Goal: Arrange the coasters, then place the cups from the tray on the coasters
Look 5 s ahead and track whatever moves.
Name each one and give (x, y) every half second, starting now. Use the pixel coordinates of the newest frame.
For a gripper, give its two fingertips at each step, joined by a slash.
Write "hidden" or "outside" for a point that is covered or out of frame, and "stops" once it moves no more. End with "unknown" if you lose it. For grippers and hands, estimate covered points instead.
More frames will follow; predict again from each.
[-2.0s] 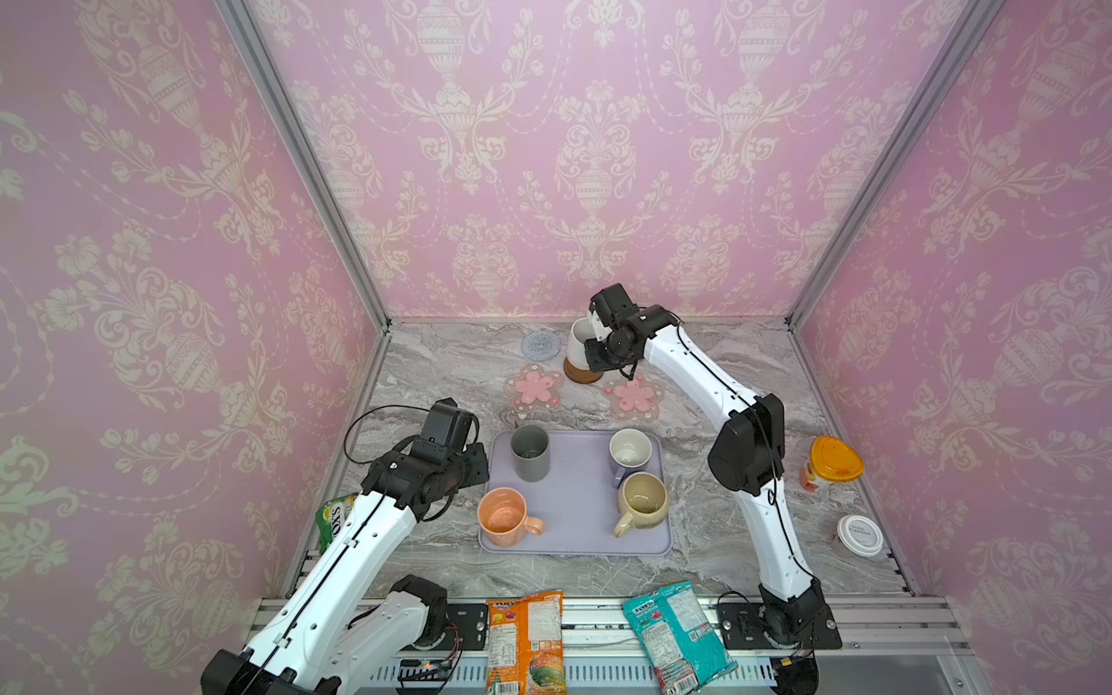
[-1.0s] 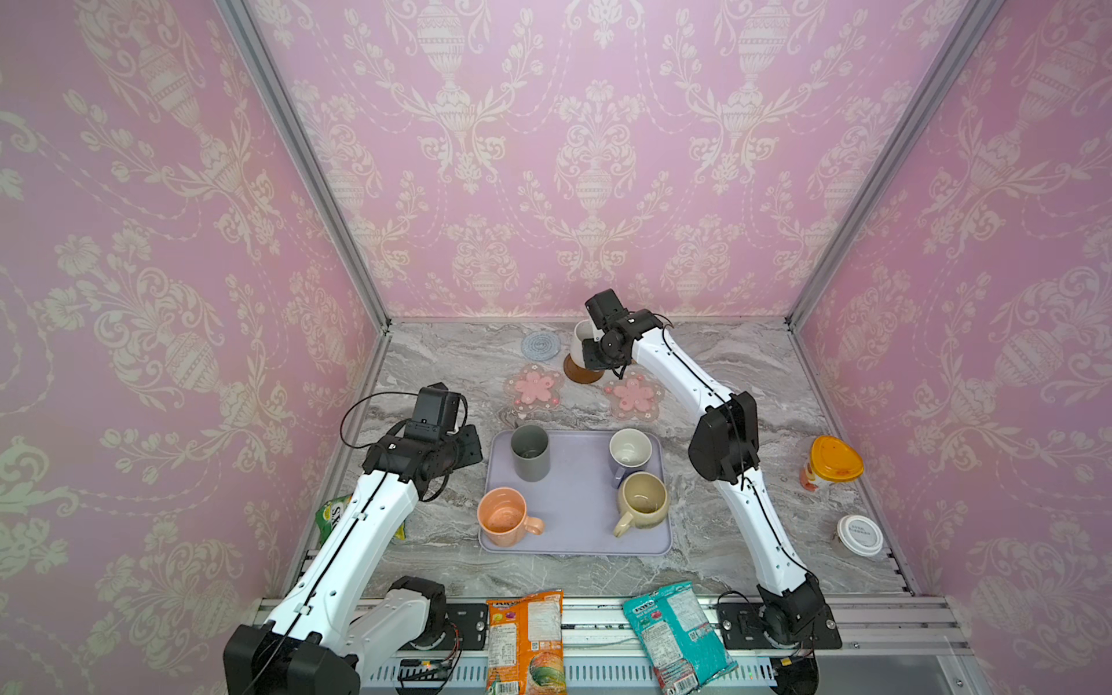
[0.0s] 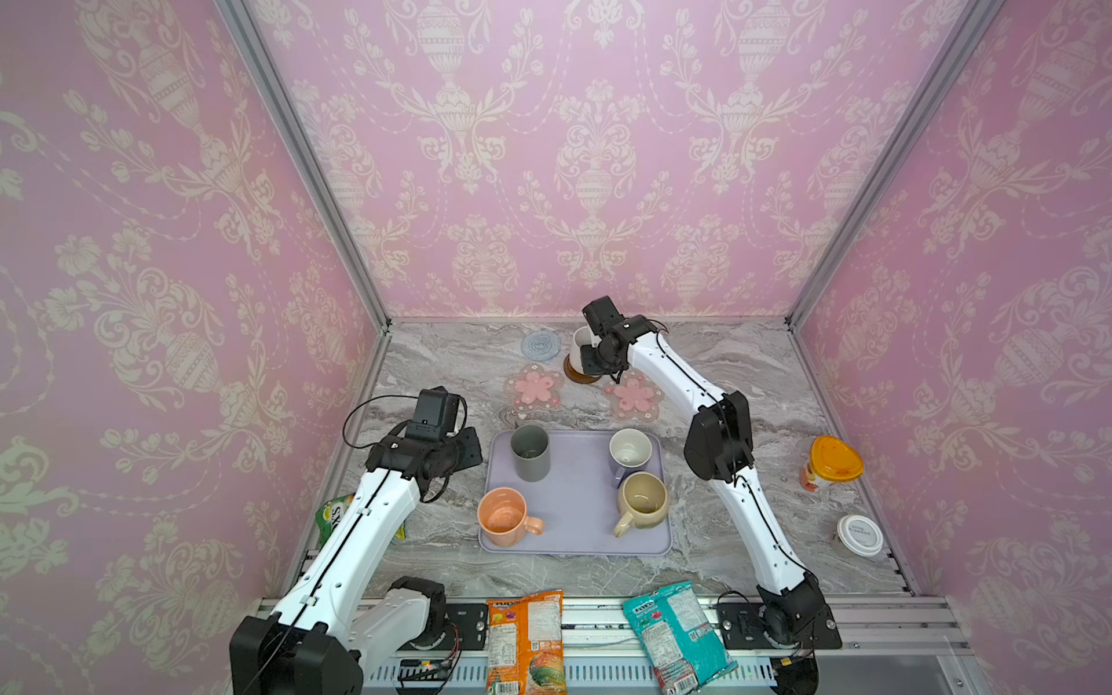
robot's right gripper: (591, 367)/(598, 366) (591, 368)/(598, 368) (588, 367)/(597, 366) (581, 366)/(591, 366) (584, 366)/(590, 366) (579, 366)/(594, 365) (585, 366)/(591, 366) (591, 368)/(598, 367) (582, 368)/(600, 367) (586, 370)/(605, 370) (605, 373)/(625, 371)

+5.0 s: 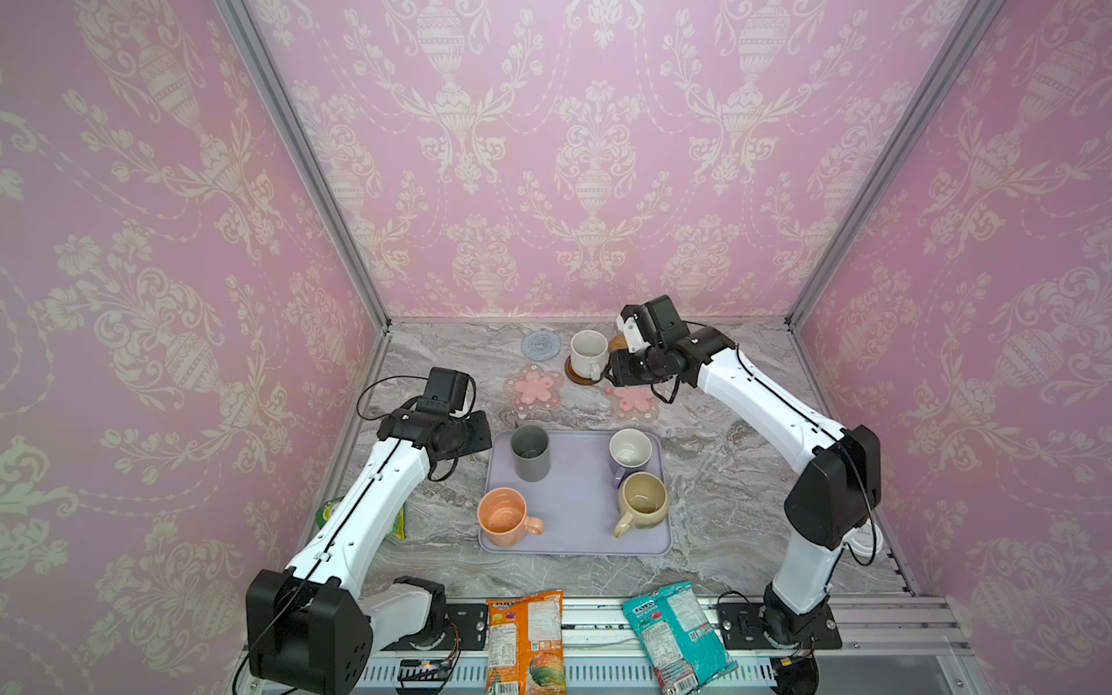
robot's left gripper: (469, 441)/(490, 435) (473, 445)/(493, 440) (465, 466)/(486, 461) (462, 476)/(483, 471) (512, 482)/(533, 484) (536, 512)/(563, 512) (520, 531)/(549, 519) (522, 536)/(547, 520) (521, 538)/(542, 522) (523, 544)/(541, 532) (513, 552)/(528, 545)
robot's right gripper: (605, 373)/(625, 371) (577, 432)/(594, 424) (567, 470)/(582, 459) (558, 511)/(569, 494) (577, 495)/(591, 480) (619, 450)/(639, 441) stops

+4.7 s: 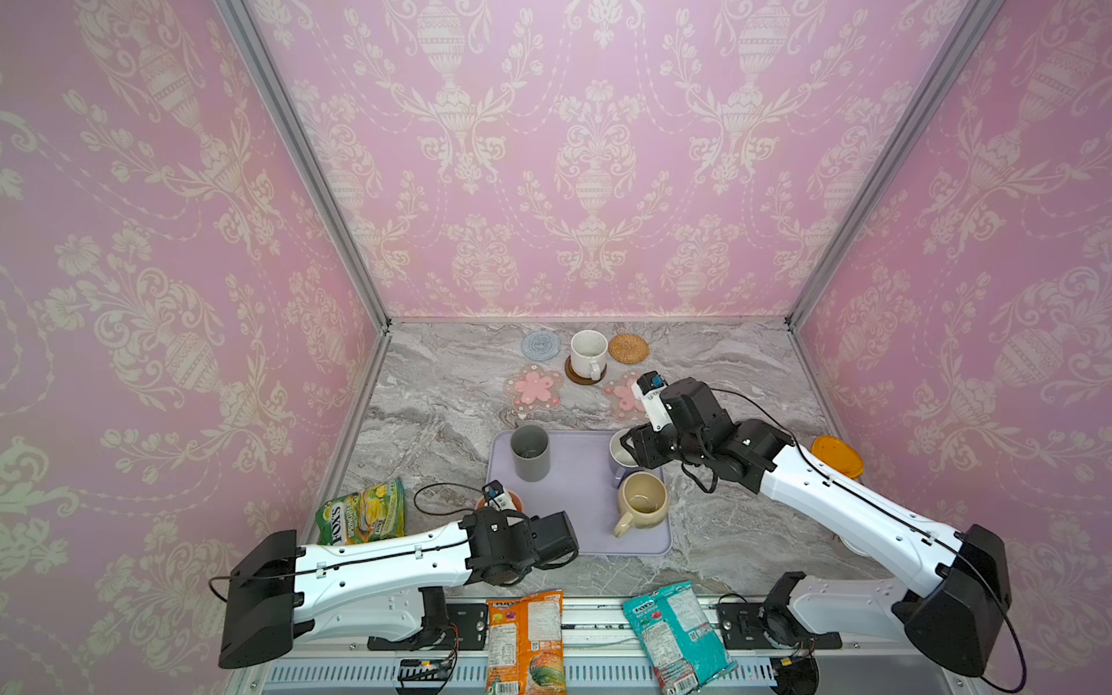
orange mug: (502, 516) (512, 513) (522, 509) (529, 507) (526, 507) (533, 500) (545, 488) (546, 485) (546, 485) (543, 487) (537, 490)
robot's left gripper: (520, 548)/(536, 538) (510, 551)/(526, 546) (512, 552)/(521, 550) (528, 545)/(538, 545) (507, 554)/(520, 554) (502, 537)/(522, 541) (524, 520)/(543, 527) (525, 511)/(544, 518) (529, 513)/(541, 517) (531, 515)/(538, 518) (518, 523)/(526, 526)

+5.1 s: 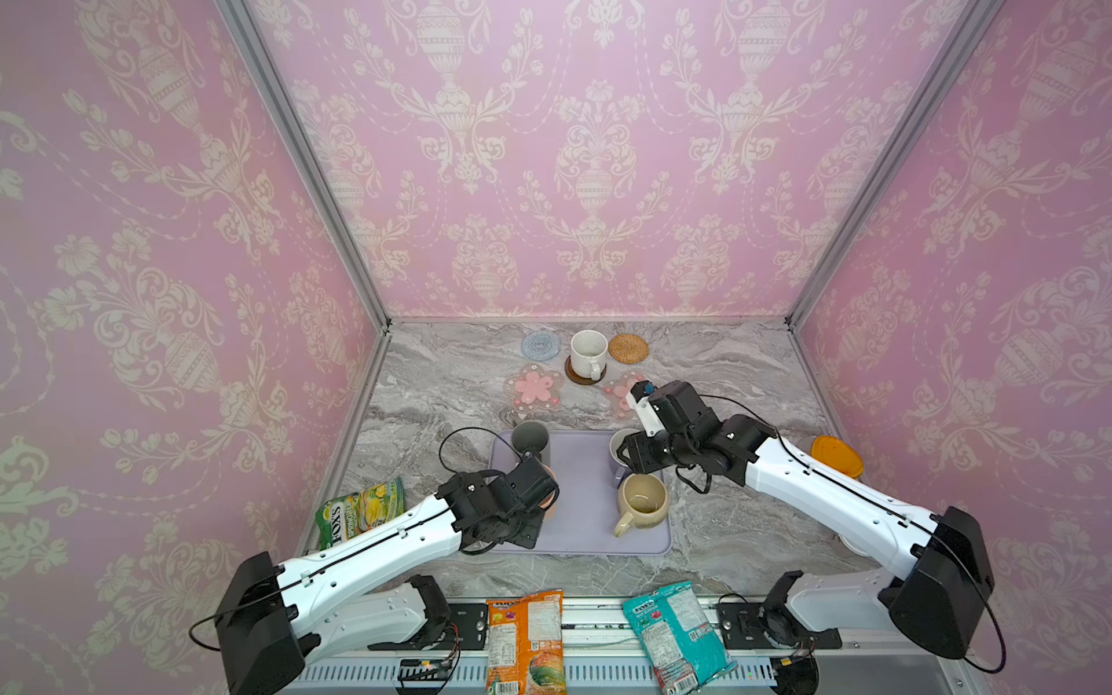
orange mug: (535, 490) (549, 462) (544, 426) (544, 377) (535, 361) (533, 356) (537, 361) (535, 361) (535, 375) stops
robot's left gripper: (520, 522)/(528, 525) (532, 493)/(540, 497) (523, 454)/(531, 458) (525, 402)/(532, 405) (522, 374)/(528, 377) (512, 372)/(517, 375) (517, 374)/(521, 378) (515, 375)/(520, 378) (515, 386)/(520, 389) stops
robot's right gripper: (618, 454)/(638, 447) (617, 453)/(638, 446) (622, 454)/(643, 448) (633, 450)/(655, 443) (636, 444)/(659, 436) (633, 438)/(656, 431) stops

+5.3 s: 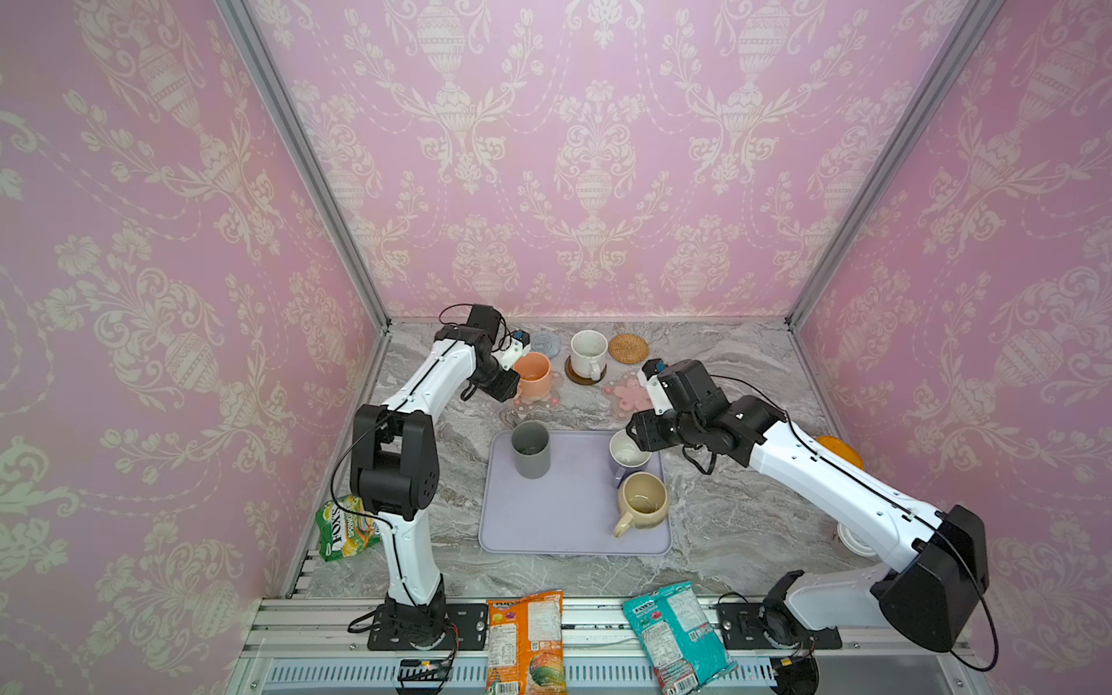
orange mug: (532, 375) (532, 375) (532, 375) (533, 374) (532, 374) (533, 371) (556, 351) hidden hidden hidden hidden
robot's left gripper: (502, 388)/(513, 395) (492, 391)/(506, 397) (497, 395)/(514, 401) (503, 382)/(521, 390) (514, 389)/(522, 393) (515, 388)/(521, 390) (540, 371)/(546, 373) (533, 382)/(540, 382) (533, 387)/(539, 387) (530, 389)/(542, 388) (517, 373)/(534, 371)

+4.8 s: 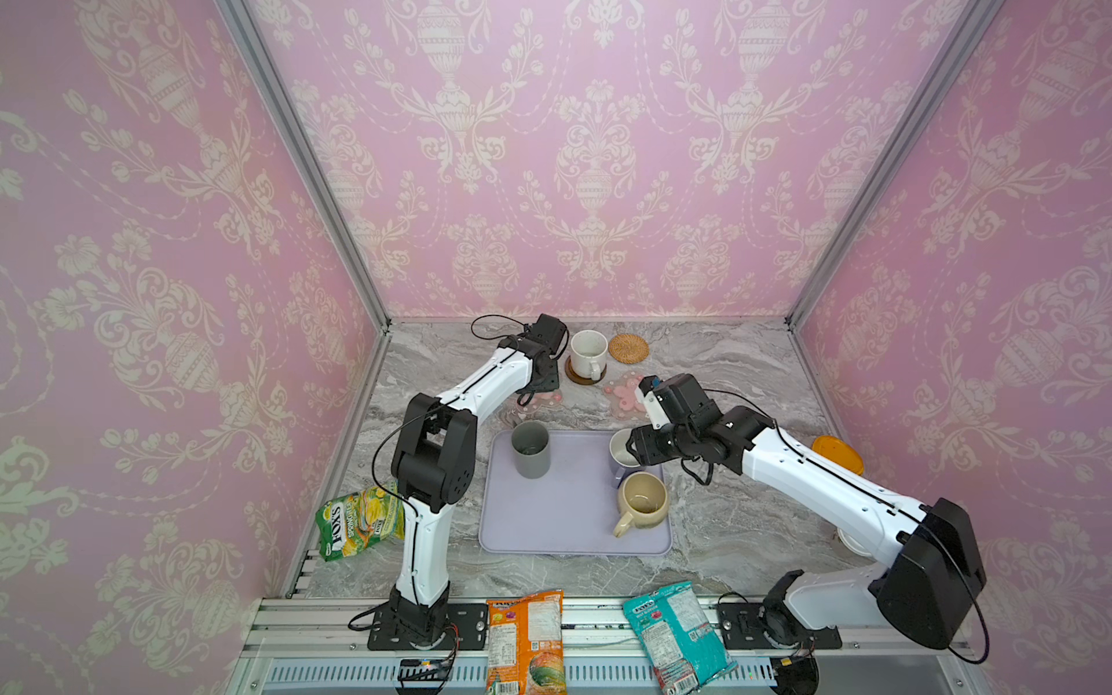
robot's left gripper: (527, 384)/(542, 382) (497, 375)/(516, 375) (467, 416)/(486, 414) (462, 430)/(476, 428) (472, 443)/(484, 441) (475, 454)/(487, 452) (480, 454)/(492, 452) stops
robot's right gripper: (627, 447)/(649, 441) (629, 446)/(651, 440) (628, 441)/(649, 436) (609, 488)/(626, 479) (596, 539)/(614, 529) (595, 541)/(612, 532) (595, 539)/(612, 530) (594, 532)/(611, 524) (613, 536)/(632, 527) (631, 534)/(650, 526) (650, 529)/(671, 521)

